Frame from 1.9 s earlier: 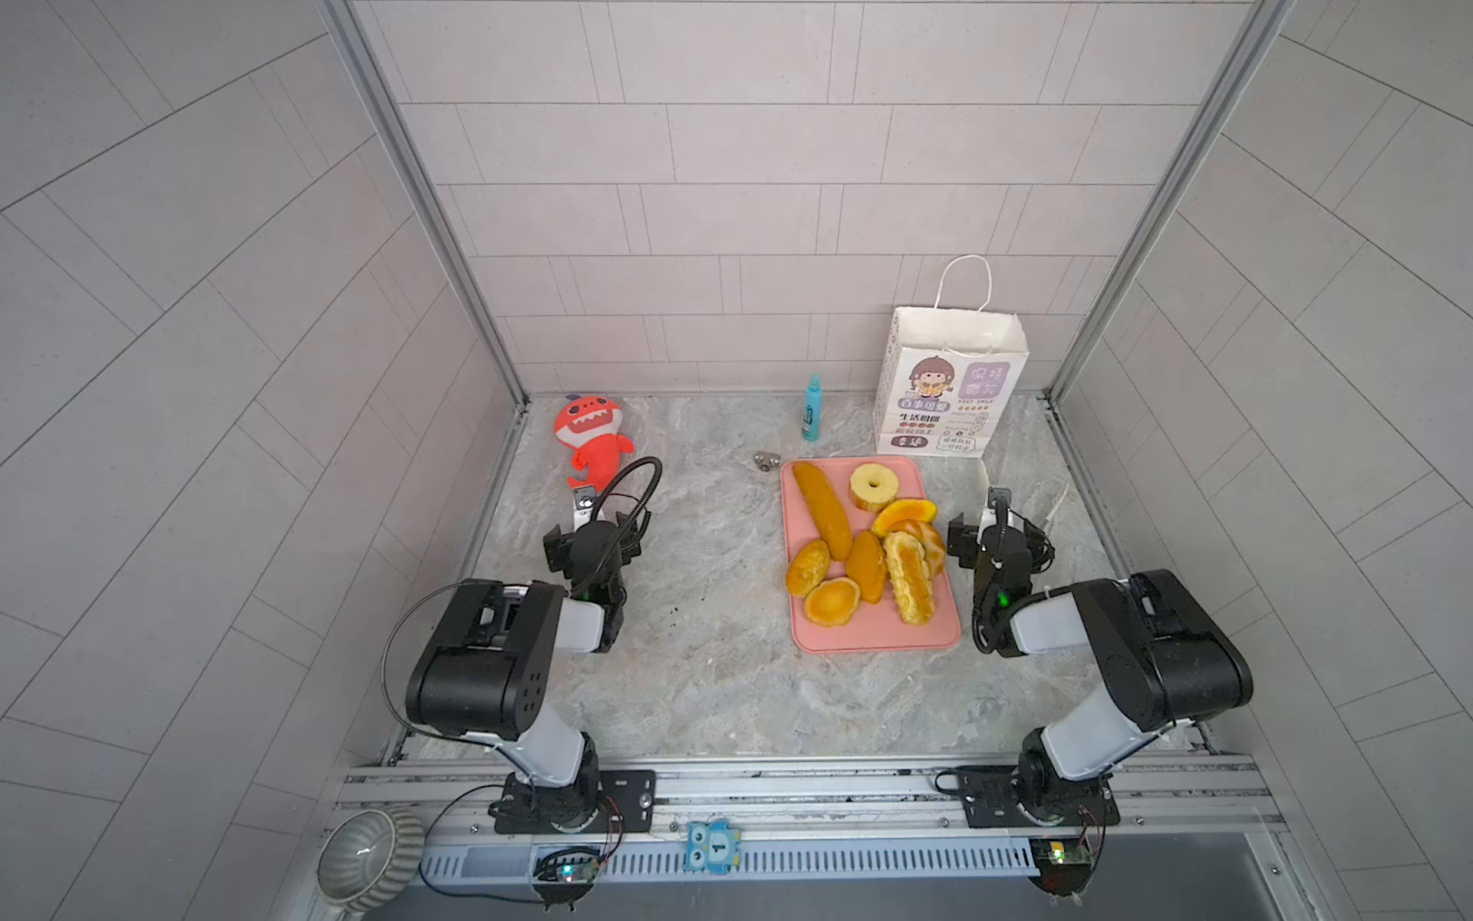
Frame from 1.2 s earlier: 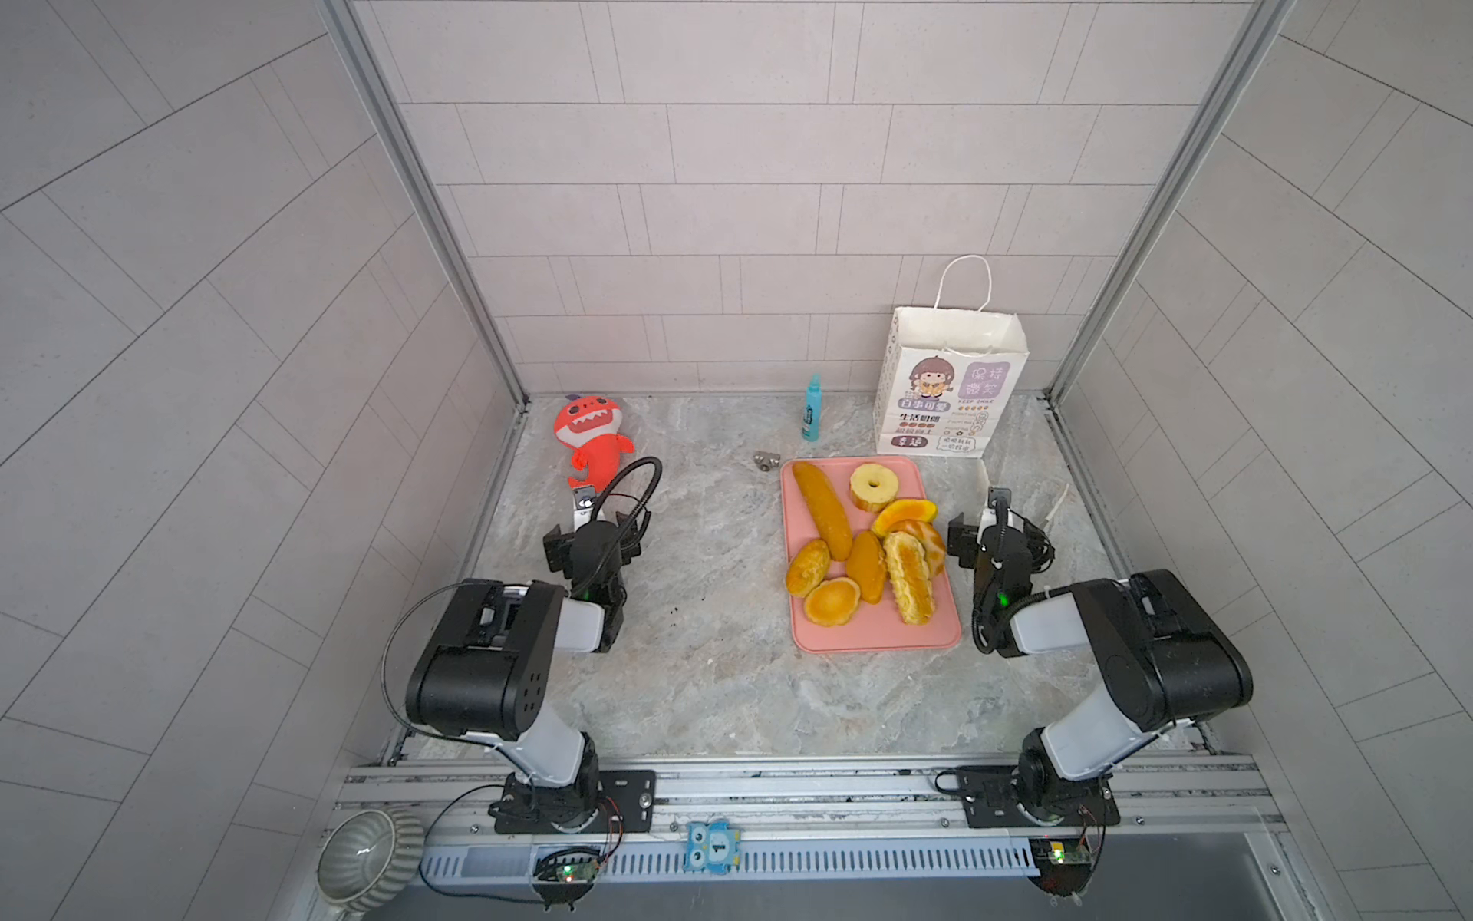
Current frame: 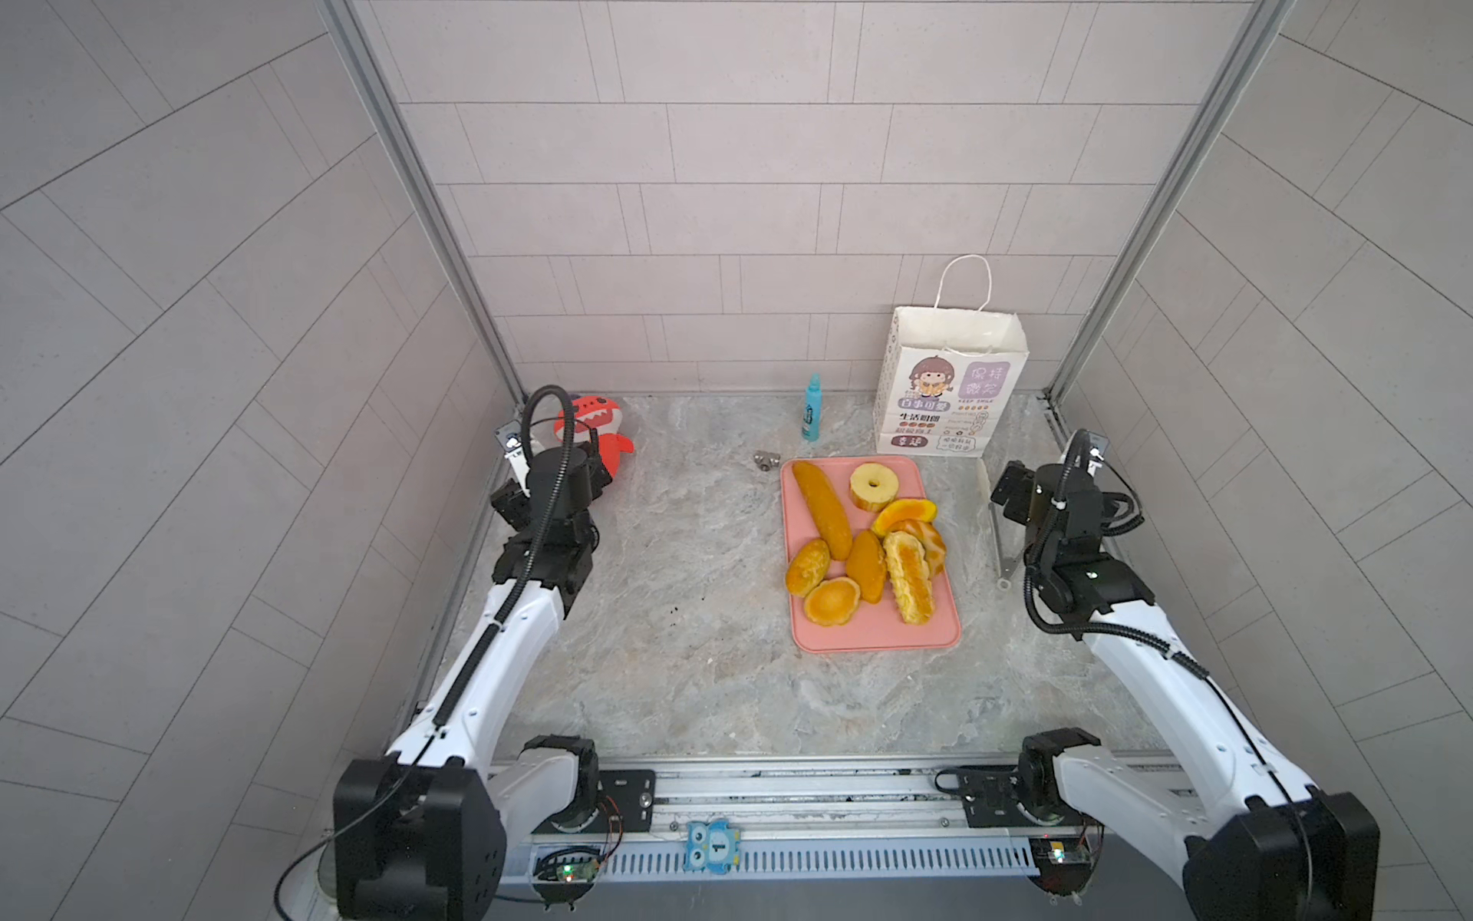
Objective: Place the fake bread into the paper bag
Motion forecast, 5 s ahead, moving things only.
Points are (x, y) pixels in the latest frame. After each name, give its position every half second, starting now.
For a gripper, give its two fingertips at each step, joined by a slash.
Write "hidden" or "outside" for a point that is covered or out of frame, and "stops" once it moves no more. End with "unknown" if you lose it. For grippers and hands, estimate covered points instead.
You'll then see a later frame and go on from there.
white paper bag: (948, 382) (948, 382) (948, 382) (948, 382) (948, 382) (948, 382) (946, 385) (955, 379) (962, 359) (896, 366) (787, 467)
left gripper: (532, 470)/(580, 463) (631, 467)/(651, 502) (712, 423)/(722, 456) (750, 413)/(755, 445) (749, 421)/(754, 454) (748, 421)/(753, 454) (744, 419)/(749, 452) (734, 420)/(738, 455) (720, 427)/(723, 464) (643, 421)/(654, 457) (558, 440)/(577, 470)
right gripper: (997, 500)/(1020, 470) (992, 444)/(1010, 412) (1000, 375)/(1017, 343) (1002, 346)/(1017, 313) (999, 348)/(1013, 317) (999, 348)/(1009, 324) (1000, 349)/(1006, 333) (1008, 341)/(1014, 327) (1015, 327)/(1022, 314) (963, 317)/(968, 306) (830, 382)/(833, 373)

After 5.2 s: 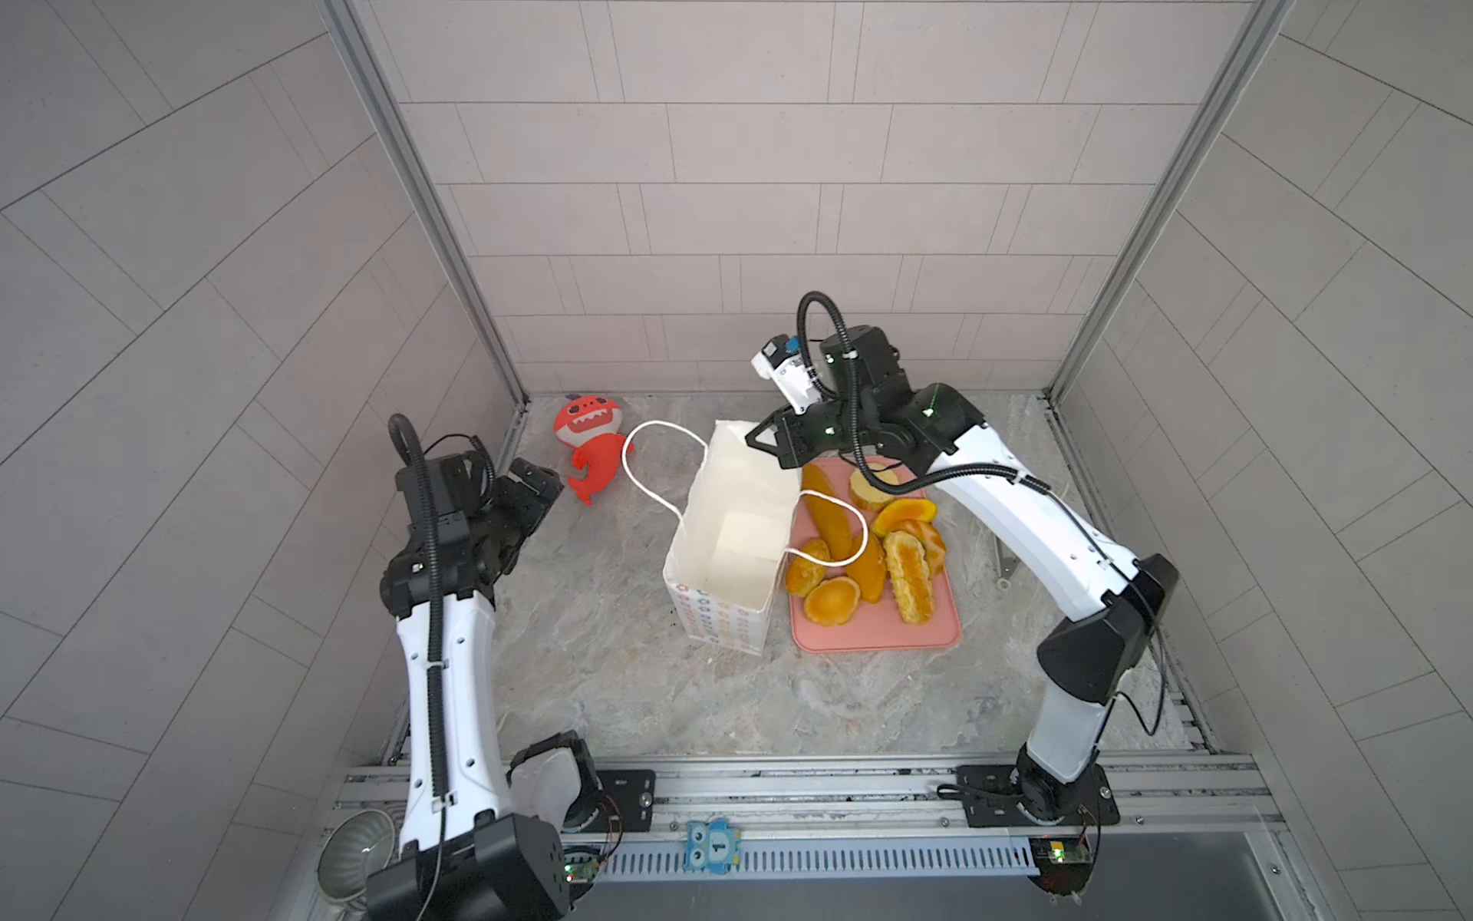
white paper bag: (734, 539) (710, 551) (701, 545) (695, 541) (695, 541) (695, 541) (695, 541) (694, 541) (689, 538) (679, 532) (674, 527)
left gripper: (536, 465)/(557, 490) (542, 477)/(565, 501) (550, 494)/(573, 518) (567, 483)/(587, 510) (598, 431)/(611, 467) (623, 439)/(630, 483) (644, 493)/(646, 536) (666, 495)/(668, 532) (655, 497)/(657, 523) stops
right gripper: (748, 444)/(750, 435) (713, 454)/(717, 442) (699, 448)/(705, 432) (744, 441)/(752, 419) (879, 431)/(887, 403) (979, 484)/(990, 451) (1004, 557)/(1019, 523) (999, 555)/(1017, 522) (994, 550)/(1021, 530) (983, 543)/(1024, 553) (980, 540)/(1030, 553)

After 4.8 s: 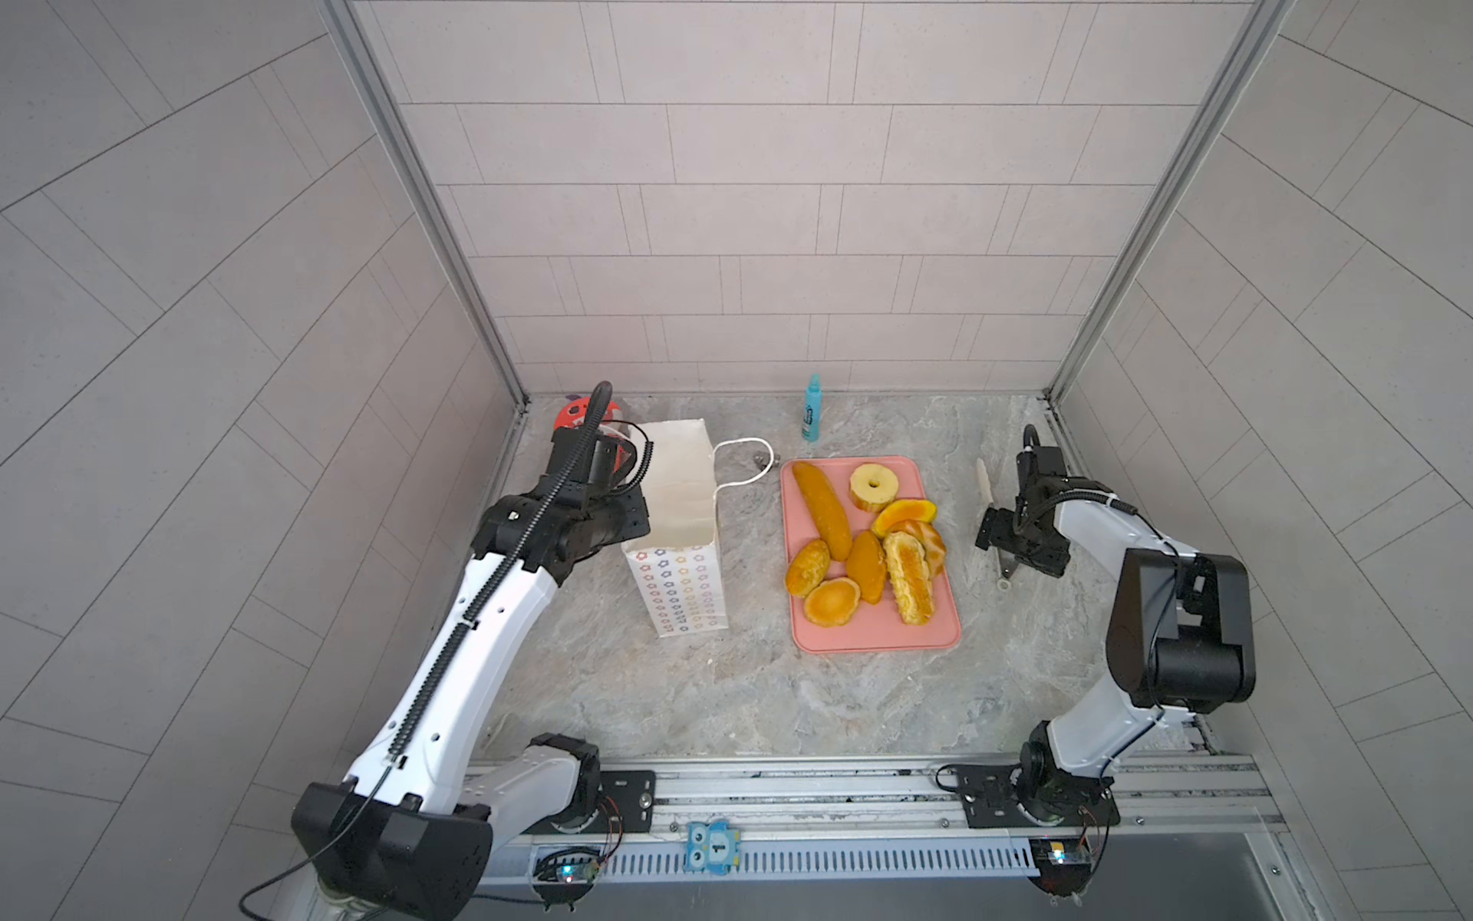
metal tongs with white tips: (1017, 520) (1017, 520) (1017, 520) (1017, 524) (1038, 508) (1017, 498) (952, 506) (906, 513) (887, 512) (869, 513) (863, 513)
right gripper: (980, 543)/(1029, 555) (978, 534)/(1031, 550) (982, 532)/(1029, 546) (994, 537)/(1025, 546) (1011, 531)/(1039, 536) (1001, 523)/(1027, 519) (949, 529)/(973, 515) (905, 532)/(928, 516) (883, 527)/(905, 511) (865, 527)/(886, 511) (858, 525)/(879, 509)

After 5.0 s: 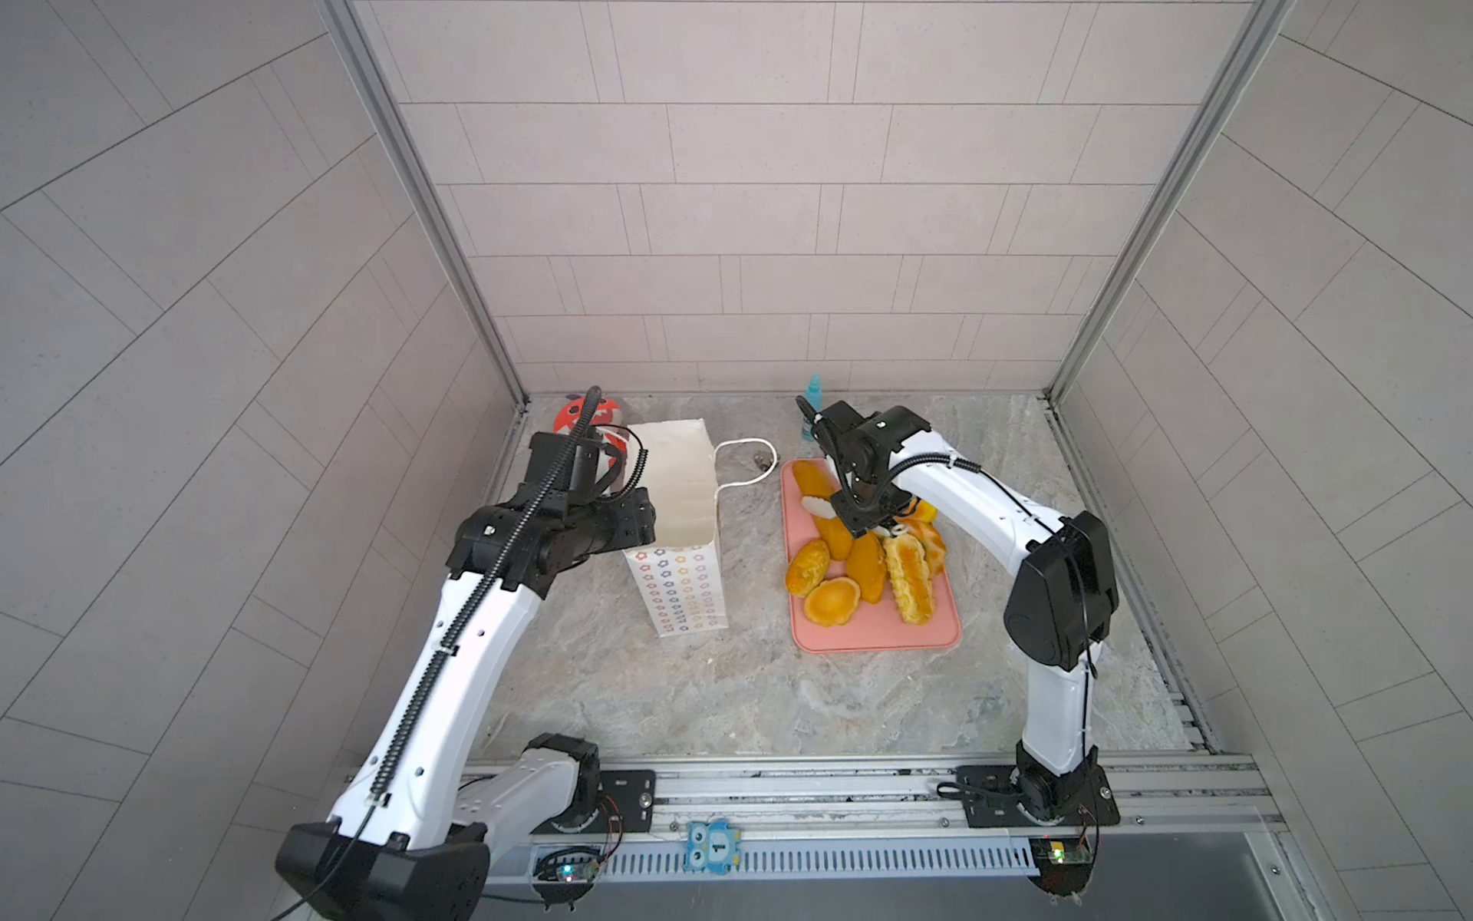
metal tongs with white tips: (863, 513) (862, 510) (861, 508) (868, 497) (882, 476) (894, 453) (893, 433) (871, 420) (840, 421) (782, 445) (756, 459)
fake baguette: (822, 507) (823, 507) (825, 507) (832, 491) (843, 459) (851, 426) (844, 394) (817, 374) (774, 373) (719, 403) (698, 419)
right gripper: (858, 525)/(879, 509) (855, 523)/(876, 507) (855, 521)/(873, 507) (862, 511)/(878, 497) (878, 494)/(894, 480) (896, 479)/(912, 465) (893, 463)/(909, 446) (871, 450)/(888, 432) (836, 453)/(852, 435) (782, 475)/(798, 457) (758, 486)/(774, 468)

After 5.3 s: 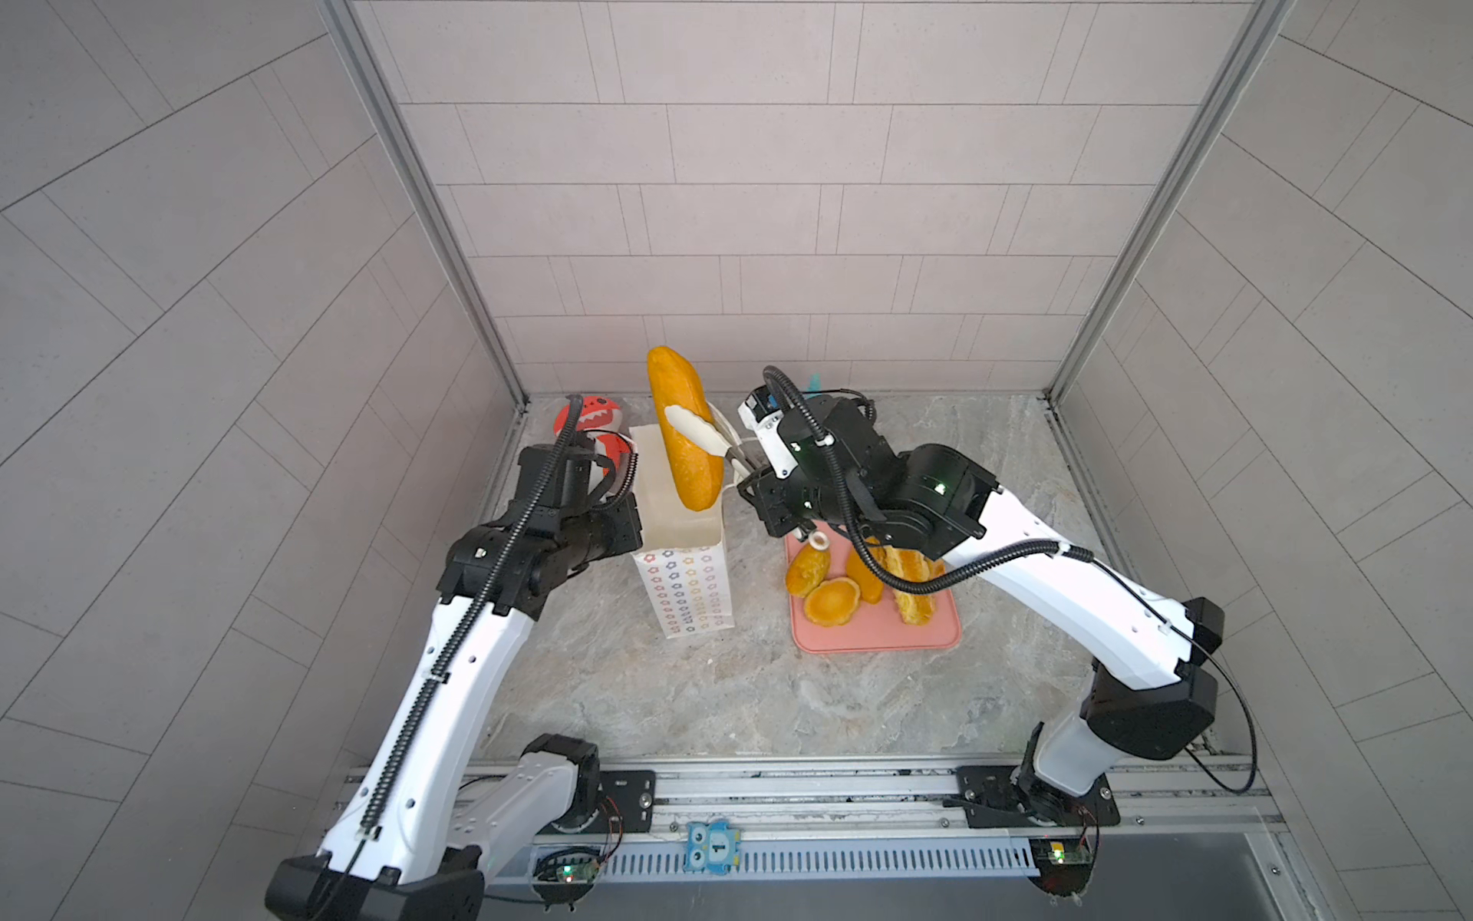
metal tongs with white tips: (741, 467) (731, 484) (728, 490) (729, 489) (729, 488) (739, 481) (769, 472) (832, 480) (911, 497) (930, 533) (941, 556)
fake baguette: (686, 428) (676, 448) (673, 469) (675, 492) (676, 514) stops
right gripper: (743, 493)/(759, 474) (734, 508)/(750, 489) (729, 514)/(747, 494) (728, 515)/(751, 493) (728, 515)/(754, 491) (736, 510)/(763, 485) (766, 502)/(794, 478) (828, 509)/(857, 487) (905, 525)/(934, 504) (923, 557)/(953, 536) (934, 578)/(964, 557)

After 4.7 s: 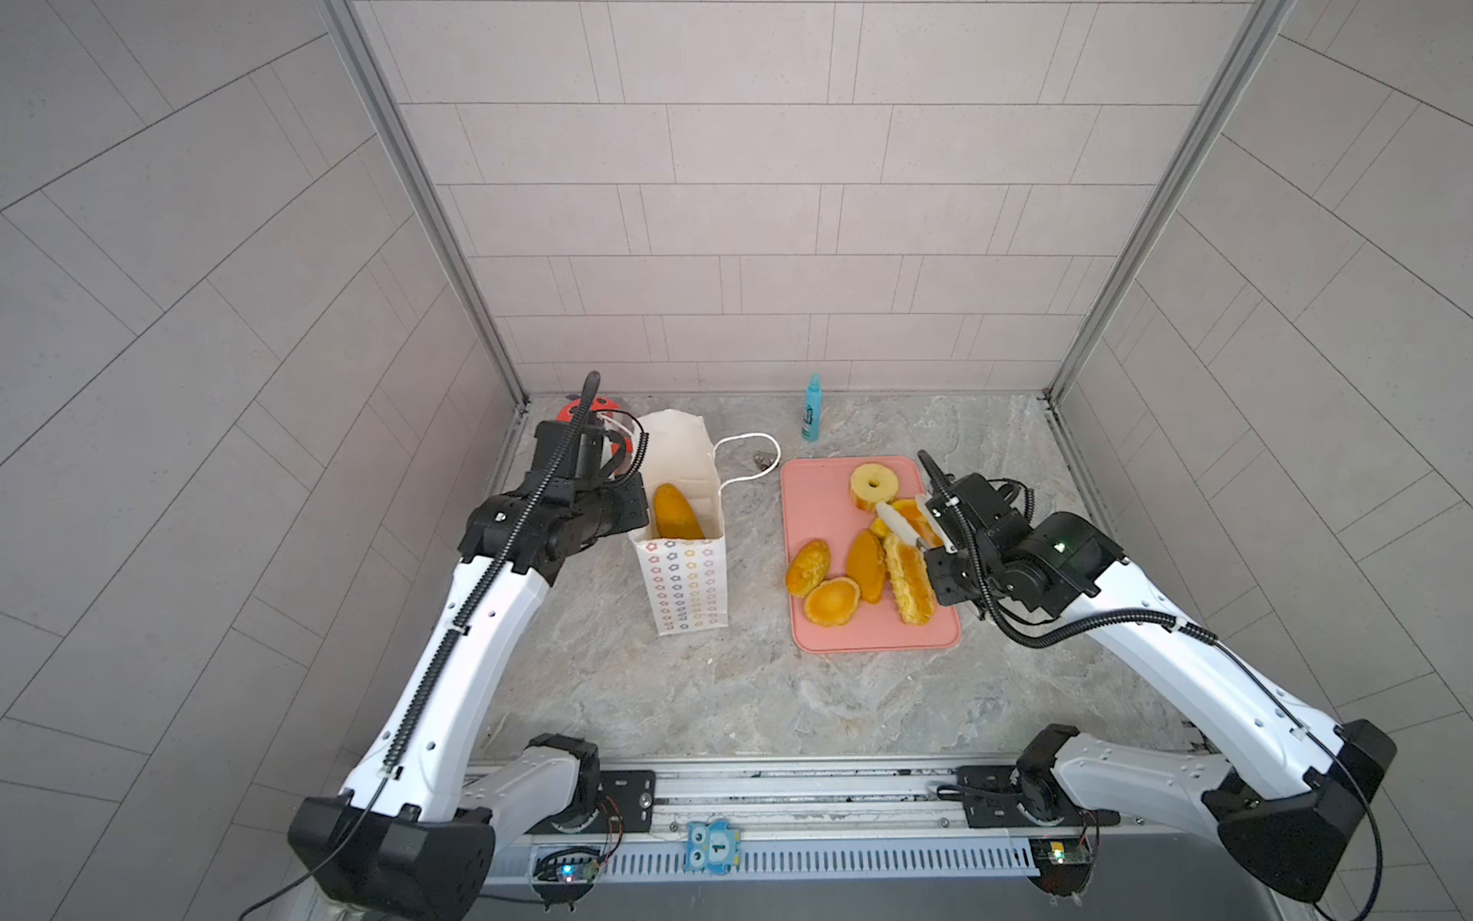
metal tongs with white tips: (937, 546) (943, 562) (942, 574) (936, 578) (930, 577) (926, 574) (928, 573) (933, 569) (938, 556) (939, 527) (928, 492)
long ridged yellow pastry: (909, 578) (909, 578) (909, 578) (909, 578) (909, 578) (909, 578) (909, 578) (909, 572) (909, 557) (905, 522) (890, 484)
right gripper: (930, 569)/(960, 548) (936, 584)/(966, 563) (935, 594)/(965, 573) (929, 596)/(959, 576) (925, 592)/(955, 571) (920, 588)/(950, 567) (922, 587)/(947, 569) (929, 583)/(950, 567) (934, 572)/(955, 555) (933, 547)/(954, 531) (922, 515)/(943, 499)

